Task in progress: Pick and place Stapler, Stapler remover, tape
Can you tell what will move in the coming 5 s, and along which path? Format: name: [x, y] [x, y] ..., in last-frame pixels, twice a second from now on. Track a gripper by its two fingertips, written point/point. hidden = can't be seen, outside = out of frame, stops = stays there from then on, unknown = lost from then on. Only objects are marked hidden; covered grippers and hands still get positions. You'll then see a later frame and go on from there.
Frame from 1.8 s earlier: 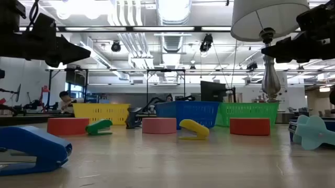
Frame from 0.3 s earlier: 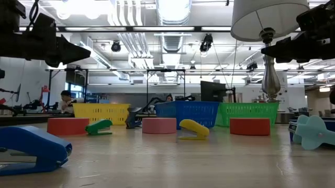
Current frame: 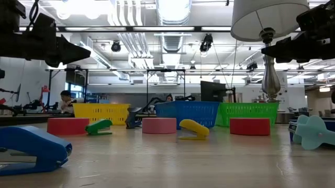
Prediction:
robot's left gripper: [88, 60]/[89, 58] [88, 60]/[89, 58] [88, 60]/[89, 58] [88, 60]/[89, 58] [88, 60]/[89, 58] [88, 59]/[89, 58] [88, 58]/[90, 55] [85, 56]/[88, 55] [91, 42]/[89, 34] [110, 37]/[106, 29] [121, 59]/[117, 51]
robot's right gripper: [265, 51]/[262, 52] [265, 51]/[262, 52] [265, 51]/[262, 52] [265, 51]/[262, 52] [265, 51]/[262, 52] [265, 51]/[262, 52] [264, 29]/[261, 33] [265, 15]/[263, 18] [266, 3]/[267, 6] [255, 13]/[256, 17] [248, 15]/[248, 19]

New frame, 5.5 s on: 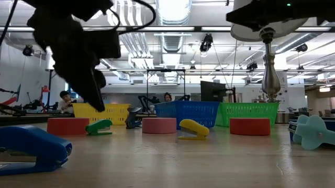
green stapler: [99, 127] [102, 127] [105, 126] [102, 95] hidden hidden hidden hidden hidden hidden hidden
robot's left gripper: [102, 113]/[99, 108] [104, 127]/[105, 125] [109, 132]/[109, 132] [106, 92]/[107, 93] [97, 100]/[98, 101] [97, 114]/[97, 116] [104, 104]/[105, 106] [122, 68]/[121, 61] [99, 32]/[81, 13] [85, 97]/[49, 61] [62, 150]/[22, 145]
robot's right gripper: [224, 18]/[224, 21] [211, 28]/[213, 30] [210, 32]/[212, 33] [210, 32]/[212, 33] [210, 32]/[212, 33] [201, 36]/[203, 38] [196, 59]/[198, 60] [196, 76]/[195, 78] [194, 77]/[193, 78] [206, 84]/[203, 84] [214, 89]/[211, 89]

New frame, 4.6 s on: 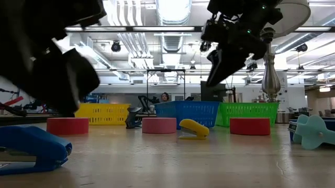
blue stapler: [31, 150] [31, 152] [53, 146] [96, 112] [106, 87] [100, 105] hidden hidden hidden hidden hidden
robot's left gripper: [74, 111]/[34, 80] [60, 153]/[19, 150] [58, 155]/[32, 159] [112, 91]/[110, 92] [98, 88]/[98, 89] [100, 105]/[101, 106] [97, 113]/[99, 114] [114, 97]/[116, 99] [141, 69]/[142, 66] [142, 64]/[143, 60] [143, 63]/[143, 59]
robot's right gripper: [211, 87]/[208, 87] [214, 89]/[210, 89] [214, 89]/[211, 89] [214, 90]/[211, 90] [215, 90]/[212, 90] [215, 90]/[212, 91] [215, 91]/[213, 91] [205, 86]/[203, 87] [203, 99]/[202, 102] [200, 87]/[197, 92] [196, 129]/[194, 129]

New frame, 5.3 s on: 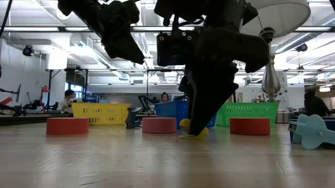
yellow stapler: [194, 130] [192, 129] [173, 103] [153, 76] [134, 50] [135, 52] [140, 54] [144, 56] [147, 60] [147, 62] [148, 67]
robot's left gripper: [143, 63]/[143, 60] [140, 68]/[140, 65] [136, 76]/[136, 72] [138, 69]/[136, 64] [140, 66]/[138, 62] [139, 65]/[138, 62] [139, 65]/[138, 63] [139, 65]/[139, 63] [143, 60]/[143, 57] [144, 66]/[145, 65] [143, 68]/[144, 68]
robot's right gripper: [192, 131]/[189, 131] [191, 139]/[188, 138] [174, 89]/[171, 89] [133, 41]/[134, 42] [129, 51]/[130, 52] [130, 53]/[131, 54] [135, 59]/[135, 60] [143, 68]/[143, 69] [142, 67]/[142, 68] [142, 68]/[143, 69] [155, 82]/[155, 82]

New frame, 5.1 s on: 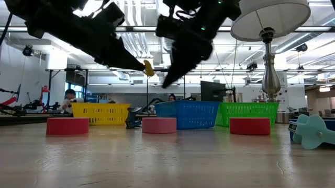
yellow stapler: [149, 68] [115, 83] [106, 100] hidden hidden hidden hidden hidden hidden hidden hidden
robot's left gripper: [142, 69]/[143, 68] [113, 76]/[115, 76] [101, 96]/[104, 98] [102, 103]/[105, 105] [111, 97]/[117, 100] [137, 76]/[139, 73] [130, 69]/[133, 65] [129, 101]/[136, 101] [127, 120]/[135, 122] [124, 111]/[132, 112] [126, 116]/[133, 119]
robot's right gripper: [165, 87]/[165, 87] [189, 96]/[188, 96] [167, 84]/[167, 84] [162, 79]/[161, 80] [162, 79]/[160, 80] [162, 80]/[161, 81] stops

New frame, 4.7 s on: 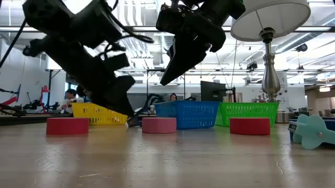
dark grey staple remover: [136, 118] [137, 118] [142, 113] [157, 89] [174, 83] hidden hidden hidden hidden hidden hidden
yellow plastic basket: [102, 114] [102, 113] [107, 112] [108, 113] stops
robot's left gripper: [125, 112]/[132, 114] [131, 120]/[138, 122] [137, 123]/[139, 123] [150, 97]/[152, 97] [169, 80]/[171, 80] [179, 108]/[181, 108] [178, 108]/[183, 109] [169, 67]/[171, 65] [86, 67]/[83, 60] outside outside
robot's right gripper: [163, 82]/[162, 82] [163, 82]/[162, 82] [163, 82]/[162, 82] [189, 85]/[187, 85] [210, 79]/[206, 81] [239, 82]/[234, 84] [236, 59]/[232, 62] [236, 69]/[231, 71] [237, 70]/[231, 72] [224, 49]/[217, 50] [224, 50]/[218, 51]

